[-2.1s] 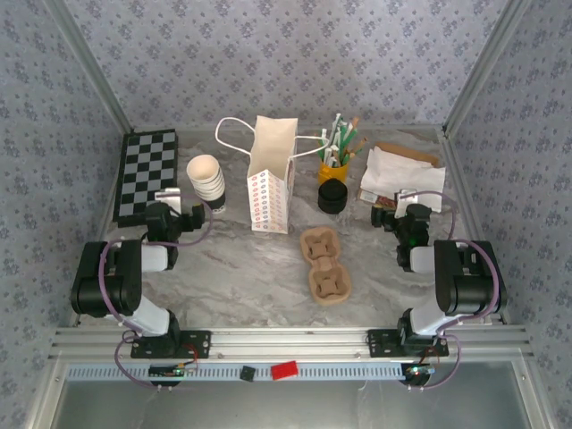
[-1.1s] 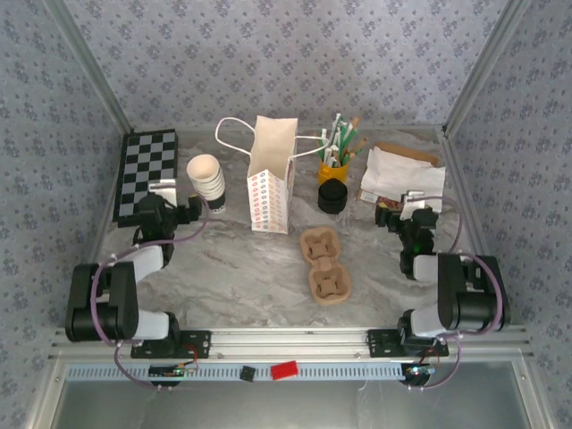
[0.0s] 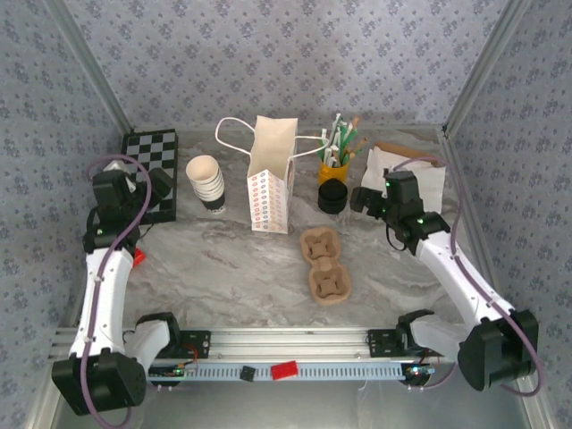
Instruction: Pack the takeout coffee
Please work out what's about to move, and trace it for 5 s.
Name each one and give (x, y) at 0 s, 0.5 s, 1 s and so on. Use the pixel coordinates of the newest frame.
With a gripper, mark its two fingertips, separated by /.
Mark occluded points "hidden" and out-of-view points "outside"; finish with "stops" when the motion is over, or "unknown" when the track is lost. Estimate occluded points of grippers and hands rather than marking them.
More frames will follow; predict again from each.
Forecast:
black paper coffee cup: (205, 173) (205, 173) (205, 173) (205, 173) (205, 172) (200, 167) (195, 161) (187, 159) (211, 188) (301, 215) (326, 220)
robot's left gripper: (138, 197)/(160, 177) (168, 193)/(188, 182) (179, 177)/(193, 172) (185, 171)/(193, 169) (187, 173)/(190, 173) (183, 171)/(183, 171) (175, 162)/(175, 162) (164, 162)/(164, 162) (188, 187)/(188, 187) (282, 206)/(282, 206) (342, 202)/(342, 202)
robot's right gripper: (358, 196)/(389, 203) (339, 210)/(372, 212) (336, 213)/(370, 213) (336, 213)/(370, 213) (335, 214)/(369, 214) (337, 212)/(370, 214) (344, 209)/(378, 212) (361, 206)/(394, 213) (378, 208)/(411, 219) (391, 210)/(422, 225) (404, 209)/(432, 229)

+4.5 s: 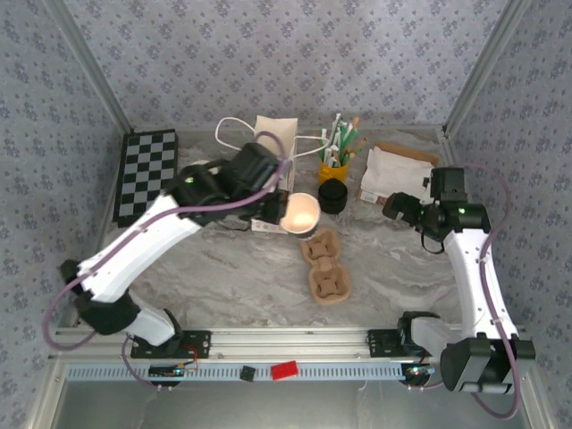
black paper coffee cup: (301, 215) (326, 220) (351, 224) (361, 228) stops
robot's left gripper: (280, 206)/(280, 206) (341, 202)/(341, 202) (348, 213)/(348, 213) (345, 219)/(347, 219) (340, 213)/(351, 216) (309, 215)/(324, 220) (275, 216)/(294, 222) (253, 213)/(273, 216) (244, 208)/(264, 208) (236, 206)/(256, 205) (234, 206)/(254, 205)
robot's right gripper: (390, 210)/(422, 225) (404, 209)/(432, 229) (408, 208)/(436, 229) (408, 205)/(436, 226) (402, 201)/(431, 219) (372, 188)/(406, 196) (330, 195)/(362, 190) (324, 197)/(350, 192) stops

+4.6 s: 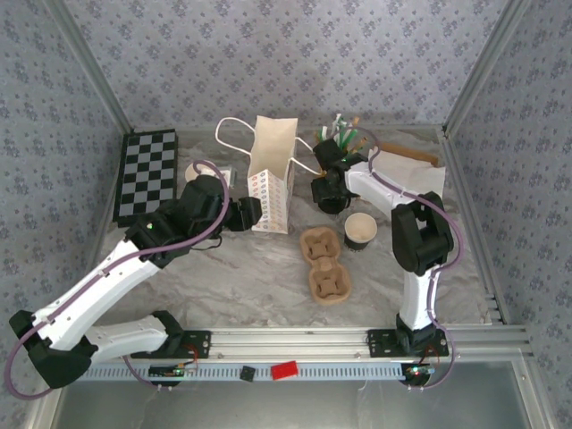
black plastic lid: (333, 190) (333, 191) (334, 191) (334, 189) (333, 185) (337, 188) (349, 200) (360, 213) (357, 222) stops
robot's left gripper: (235, 206)/(255, 205) (233, 206)/(254, 204) (232, 206)/(253, 204) (232, 206)/(253, 204) (233, 206)/(254, 204) (233, 206)/(254, 204) (234, 208)/(255, 206) (242, 216)/(263, 215) (243, 219)/(264, 219) stops
robot's right gripper: (322, 196)/(347, 192) (321, 195)/(347, 191) (323, 193)/(346, 190) (322, 191)/(344, 189) (325, 185)/(347, 184) (329, 190)/(352, 188) (339, 198)/(364, 196) (353, 215)/(379, 214) (351, 223)/(377, 222) stops

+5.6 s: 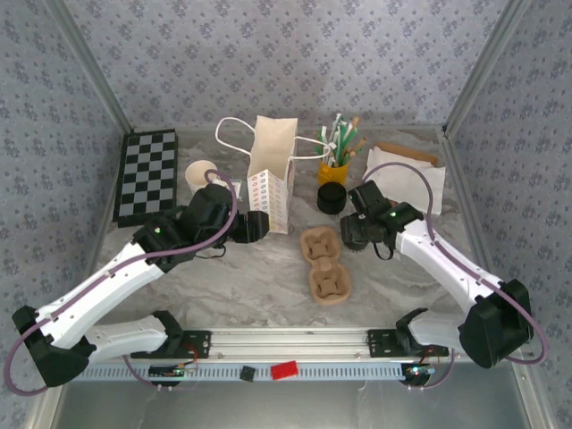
robot's right gripper: (349, 230)/(375, 228) (348, 229)/(378, 228) (346, 227)/(374, 226) (347, 227)/(373, 227) (345, 223)/(375, 223) (346, 218)/(372, 218) (348, 218)/(370, 218) (346, 217)/(368, 218) (343, 219)/(371, 219) (342, 224)/(372, 223) (341, 226)/(368, 223)

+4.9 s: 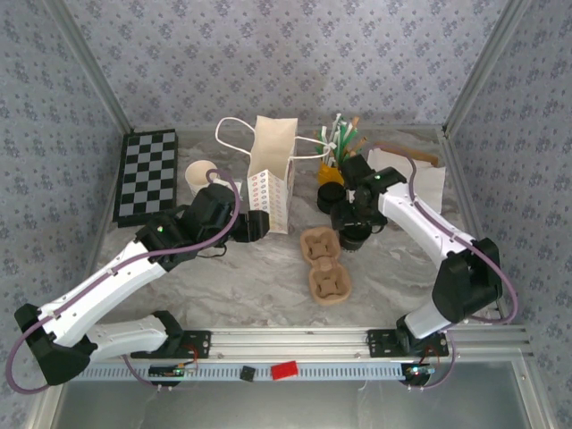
robot's right gripper: (340, 225)/(369, 222) (341, 229)/(368, 226) (340, 228)/(368, 226) (336, 227)/(369, 226) (332, 237)/(366, 237) (332, 242)/(366, 243) (334, 236)/(367, 230) (333, 235)/(366, 229) (336, 241)/(363, 236) (335, 241)/(362, 237) (329, 240)/(363, 237)

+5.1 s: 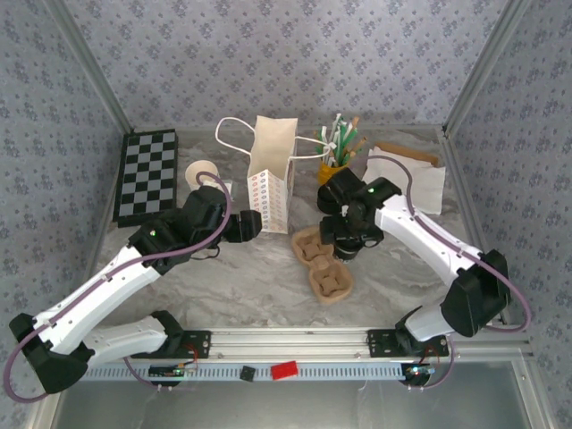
robot's right gripper: (330, 240)/(364, 238) (330, 252)/(363, 251) (338, 246)/(372, 244) (338, 237)/(369, 232) (336, 235)/(365, 229) stops

